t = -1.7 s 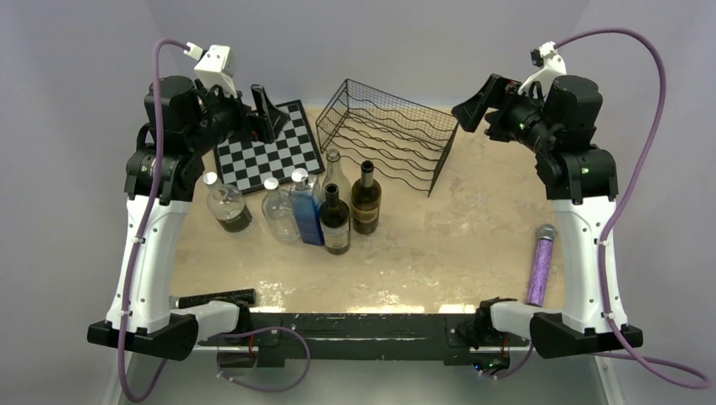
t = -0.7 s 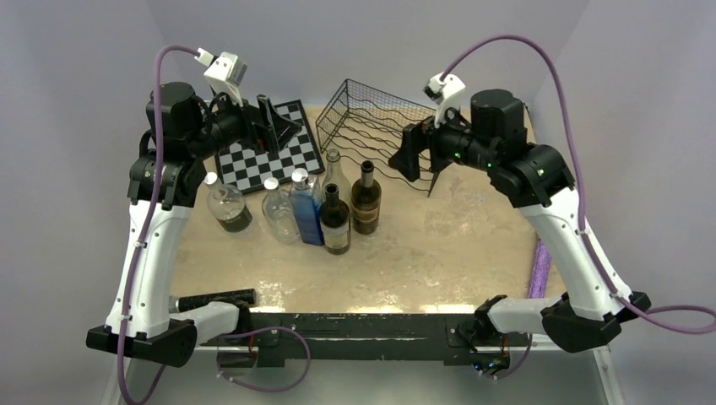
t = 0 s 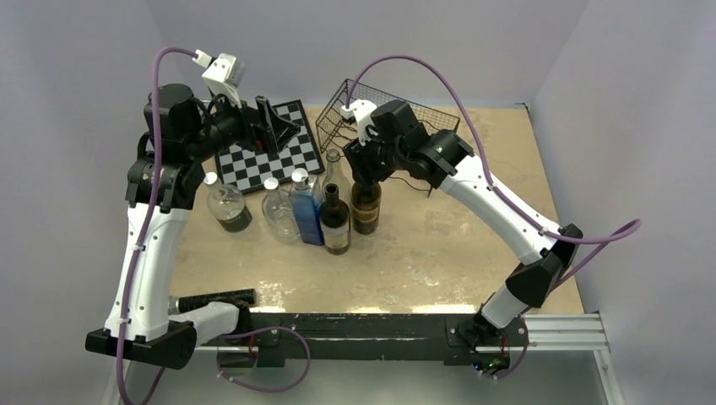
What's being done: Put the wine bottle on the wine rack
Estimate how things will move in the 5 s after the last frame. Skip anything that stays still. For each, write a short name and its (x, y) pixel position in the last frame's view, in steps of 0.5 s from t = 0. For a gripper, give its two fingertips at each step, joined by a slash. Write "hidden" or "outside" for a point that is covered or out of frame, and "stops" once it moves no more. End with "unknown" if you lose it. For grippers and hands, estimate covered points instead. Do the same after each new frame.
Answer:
brown-label wine bottle: (366, 202) (366, 202) (367, 201) (388, 198) (425, 214) (430, 227) (427, 220) (425, 206) (425, 189) (426, 171) (425, 162)
robot's left gripper: (268, 115)/(299, 126) (267, 117)/(298, 129) (266, 118)/(297, 131) (310, 130)/(331, 150) (379, 155)/(381, 188) (429, 207)/(421, 236) (428, 211)/(419, 242) (425, 217)/(416, 246) (415, 181)/(413, 217) (413, 141)/(410, 175) (411, 129)/(404, 160)
robot's right gripper: (356, 177)/(372, 164) (361, 176)/(373, 167) (362, 176)/(370, 170) (384, 172)/(393, 166) (441, 182)/(452, 177) (457, 198)/(468, 194) (458, 189)/(467, 183) (460, 178)/(469, 171) (443, 170)/(458, 154) (447, 172)/(478, 150) (433, 187)/(452, 179)

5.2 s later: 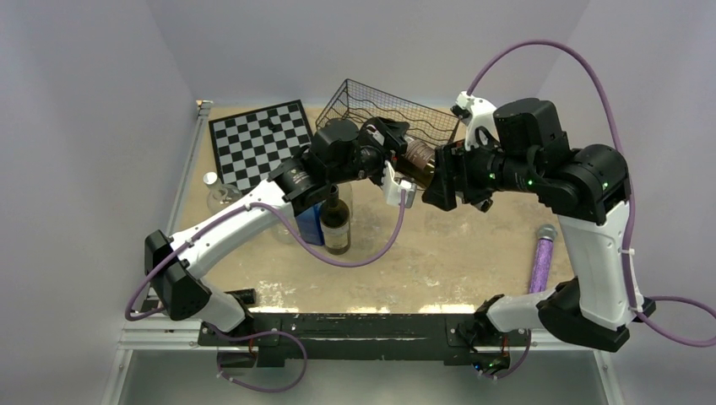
brown-label wine bottle: (423, 160) (419, 164) (413, 167) (412, 170) (415, 167) (431, 150) (422, 175) (410, 196) (413, 198) (421, 193) (428, 181)
robot's left gripper: (409, 127)/(402, 157) (406, 124)/(401, 155) (403, 129)/(397, 160) (404, 132)/(397, 163) (404, 131)/(398, 162) (404, 108)/(405, 143) (373, 58)/(395, 100) (346, 68)/(383, 107) (335, 93)/(369, 132) (327, 104)/(361, 137) (328, 118)/(360, 149)
robot's right gripper: (426, 196)/(452, 185) (448, 196)/(480, 183) (428, 205)/(443, 200) (428, 211)/(441, 206) (430, 210)/(440, 207) (448, 190)/(460, 188) (430, 217)/(441, 216) (417, 235)/(427, 234) (414, 233)/(424, 232) (421, 231)/(430, 231) (420, 215)/(429, 217)

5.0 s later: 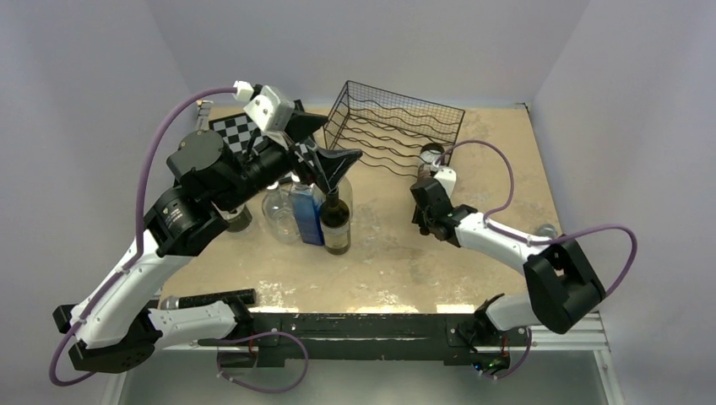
brown-label wine bottle: (428, 180) (427, 165) (433, 160) stops
robot's left gripper: (329, 119)/(361, 149) (336, 122)/(367, 153) (335, 121)/(366, 154) (336, 120)/(367, 153) (334, 118)/(366, 150) (331, 116)/(364, 148) (330, 117)/(362, 150) (330, 118)/(362, 150) (330, 118)/(363, 150) (327, 117)/(361, 149) (304, 111)/(342, 141)
robot's right gripper: (420, 213)/(429, 215) (416, 196)/(425, 198) (422, 191)/(432, 192) (425, 188)/(435, 190) (418, 187)/(439, 191) (417, 191)/(437, 196) (422, 206)/(431, 208) (423, 200)/(432, 202) (416, 197)/(441, 202) (417, 179)/(447, 185) (358, 198)/(375, 181)

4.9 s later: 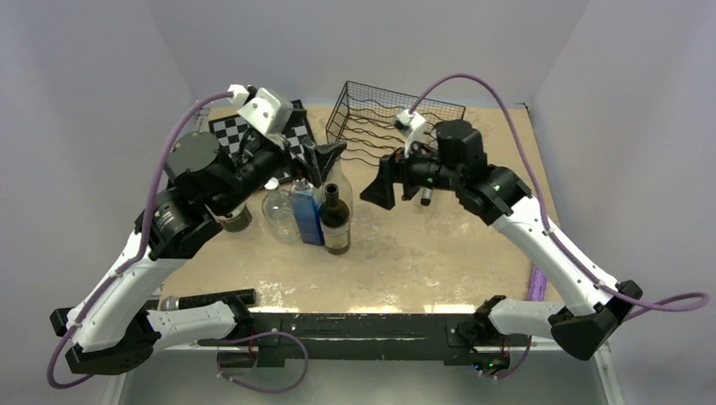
white-label dark wine bottle: (335, 223) (335, 223) (335, 223) (336, 224) (359, 219) (387, 213) (406, 206) (405, 198) (406, 192) (418, 162) (426, 148)
robot's left gripper: (308, 112)/(345, 141) (269, 106)/(312, 133) (268, 111)/(311, 138) (268, 109)/(311, 137) (296, 119)/(333, 153) (363, 171)/(381, 208) (395, 195)/(400, 232) (395, 202)/(400, 238) (397, 202)/(401, 233) (400, 154)/(409, 188) (396, 120)/(405, 153)
robot's right gripper: (363, 194)/(382, 177) (332, 211)/(346, 191) (323, 208)/(335, 193) (325, 198)/(331, 190) (367, 186)/(375, 179) (409, 163)/(418, 157) (414, 169)/(423, 163) (421, 160)/(429, 154) (423, 155)/(431, 149) (429, 155)/(457, 141) (458, 153)/(498, 140)

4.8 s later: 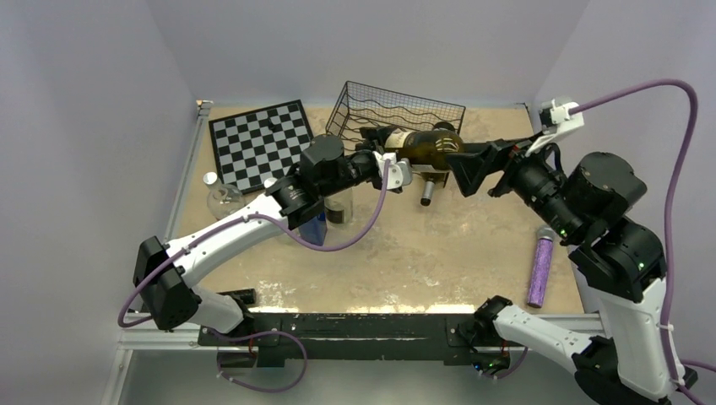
white-label dark wine bottle: (426, 148) (424, 150) (422, 153) (420, 155) (415, 152) (411, 154) (412, 156) (414, 155) (420, 145) (433, 140) (417, 156)
robot's left gripper: (397, 128)/(407, 162) (395, 115)/(399, 147) (398, 109)/(400, 137) (397, 112)/(399, 139) (394, 112)/(396, 139) (393, 110)/(395, 137) (392, 111)/(393, 139) (393, 109)/(393, 137) (392, 99)/(396, 131) (379, 85)/(392, 119) (342, 54)/(379, 88)
robot's right gripper: (447, 154)/(485, 142) (467, 150)/(506, 136) (435, 179)/(468, 163) (430, 202)/(458, 185) (428, 197)/(455, 182) (423, 193)/(443, 183) (428, 197)/(438, 192) (431, 196)/(439, 192) (435, 192)/(445, 188) (459, 179)/(471, 177) (427, 203)/(437, 200)

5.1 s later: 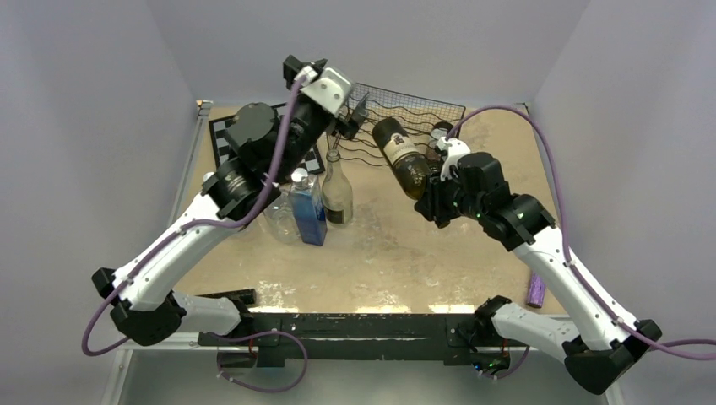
white-label dark wine bottle: (404, 163) (401, 177) (401, 189) (407, 188) (410, 177) (410, 165) (409, 158) (408, 155) (407, 153) (405, 153) (402, 153)
robot's left gripper: (329, 61)/(369, 92) (301, 92)/(342, 118) (307, 110)/(345, 136) (299, 115)/(337, 141) (295, 119)/(333, 145) (292, 119)/(330, 146) (291, 121)/(329, 147) (291, 121)/(329, 148) (291, 121)/(329, 148) (296, 123)/(333, 150) (296, 125)/(333, 152)
robot's right gripper: (418, 205)/(428, 202) (409, 212)/(419, 211) (405, 227)/(414, 226) (406, 220)/(415, 220) (404, 209)/(413, 211) (401, 191)/(410, 193) (400, 188)/(409, 190) (402, 179)/(411, 179) (405, 180)/(414, 179) (394, 189)/(415, 185) (389, 187)/(406, 186)

